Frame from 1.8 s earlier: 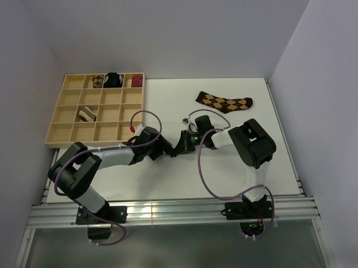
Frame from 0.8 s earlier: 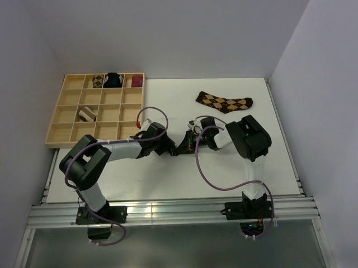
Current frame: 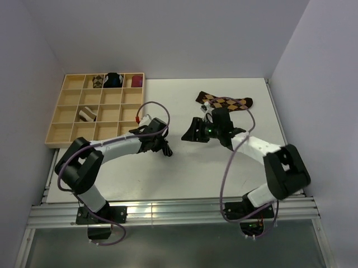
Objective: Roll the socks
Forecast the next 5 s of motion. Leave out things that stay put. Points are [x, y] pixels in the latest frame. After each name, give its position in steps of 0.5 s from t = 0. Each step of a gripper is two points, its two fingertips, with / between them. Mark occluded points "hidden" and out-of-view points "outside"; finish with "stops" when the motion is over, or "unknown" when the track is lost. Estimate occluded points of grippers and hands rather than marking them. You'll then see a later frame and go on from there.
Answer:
black sock with white stripes: [167, 150] [127, 126] [96, 112] [101, 113] [108, 113] stops
brown argyle sock: [224, 103] [224, 103] [224, 103] [224, 103] [224, 103] [224, 103] [224, 103] [224, 103] [224, 103] [222, 105] [209, 124]
robot's left gripper: [163, 146]/[165, 144] [125, 111]/[127, 109] [89, 109]/[90, 106] [96, 112]/[97, 110] [106, 113]/[108, 111] [110, 114]/[112, 111] [107, 118]/[113, 109] [98, 113]/[108, 99] [89, 129]/[103, 116] [100, 140]/[115, 130] [101, 139]/[116, 130]
robot's right gripper: [182, 138]/[189, 139] [195, 136]/[207, 133] [197, 135]/[209, 131] [197, 136]/[209, 132] [197, 136]/[209, 133] [197, 136]/[209, 133] [197, 137]/[209, 134] [200, 120]/[215, 120] [218, 101]/[232, 107] [217, 100]/[228, 105] [199, 120]/[210, 123]

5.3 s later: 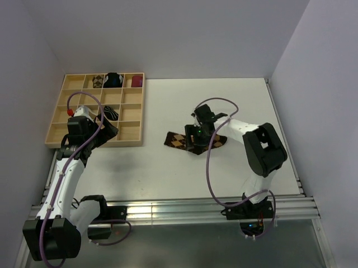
brown argyle sock: [195, 143] [210, 139] [208, 137] [205, 136] [204, 135] [203, 135] [198, 134] [195, 134] stops
robot's right gripper: [187, 149]/[199, 148] [209, 124]/[221, 128] [209, 125]/[220, 130] [191, 123]/[203, 123] [196, 137]/[200, 136] [190, 150]/[192, 149] [173, 148]/[181, 145] [177, 157]/[184, 151] [180, 160]/[186, 155] [179, 159]/[185, 154] [179, 157]/[185, 151]

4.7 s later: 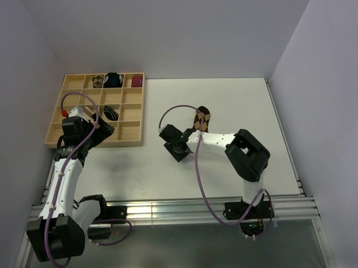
brown argyle sock: [194, 134] [194, 134] [194, 134] [187, 137] [181, 140] stops
robot's left gripper: [99, 138]/[113, 128] [99, 138]/[113, 128] [99, 138]/[113, 128] [105, 138]/[119, 128] [131, 147]/[144, 139] [147, 158]/[159, 149] [154, 155]/[163, 147] [161, 152]/[161, 152] stops
robot's right gripper: [180, 158]/[185, 153] [179, 156]/[184, 151] [179, 156]/[182, 153] [176, 157]/[176, 157] [167, 163]/[167, 163] [168, 160]/[168, 160] [167, 160]/[167, 160] [168, 160]/[168, 160] [167, 160]/[173, 155] [161, 166]/[168, 158] [165, 161]/[165, 160]

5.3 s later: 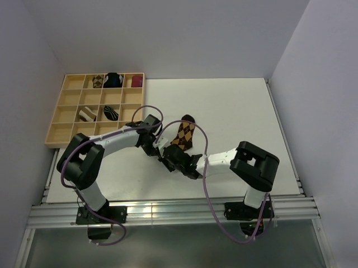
robot's left gripper: [159, 154]/[159, 154] [151, 147]/[158, 140] [155, 152]/[161, 147] [159, 157]/[163, 153] [162, 155]/[167, 152] [165, 153]/[168, 150] stops
robot's right gripper: [165, 160]/[165, 160] [169, 156]/[169, 156] [170, 158]/[170, 158] [170, 158]/[170, 158] [171, 158]/[171, 158] [171, 158]/[171, 158] [177, 151]/[182, 150] [170, 160]/[175, 155] stops

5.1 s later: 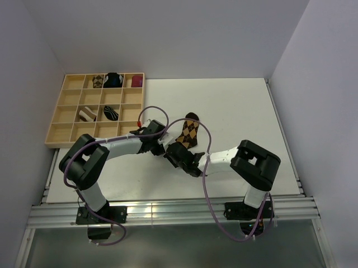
robot's left gripper: [166, 152]/[168, 150] [157, 149]/[163, 145] [153, 152]/[159, 146] [158, 153]/[165, 148] [163, 152]/[167, 148] [165, 150]/[166, 149] [164, 151]/[165, 150] [164, 151]/[166, 151] [165, 151]/[166, 151] [158, 145]/[166, 139] [163, 149]/[170, 143]
robot's right gripper: [172, 156]/[173, 155] [172, 155]/[172, 155] [172, 156]/[172, 156] [173, 157]/[173, 157] [174, 157]/[174, 157] [176, 153]/[179, 153] [169, 157]/[176, 151] [166, 159]/[172, 153] [170, 157]/[170, 157] [176, 152]/[176, 152] [180, 153]/[180, 153]

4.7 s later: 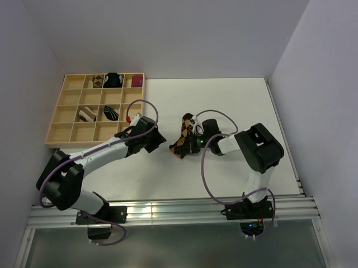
robot's left gripper: [158, 145]/[165, 139] [164, 152]/[174, 144] [169, 151]/[176, 145] [175, 147]/[176, 147] [169, 149]/[169, 149] [169, 149]/[170, 149] [169, 148]/[169, 148] [159, 143]/[166, 140] [154, 146]/[163, 139] [163, 153]/[171, 147] [169, 149]/[172, 146]
robot's right gripper: [178, 152]/[178, 152] [180, 153]/[180, 153] [180, 153]/[180, 153] [181, 152]/[181, 152] [176, 152]/[182, 148] [171, 162]/[178, 156] [172, 157]/[174, 154] [174, 152]/[174, 152] [174, 153]/[174, 153] [177, 152]/[177, 152] [178, 151]/[178, 151]

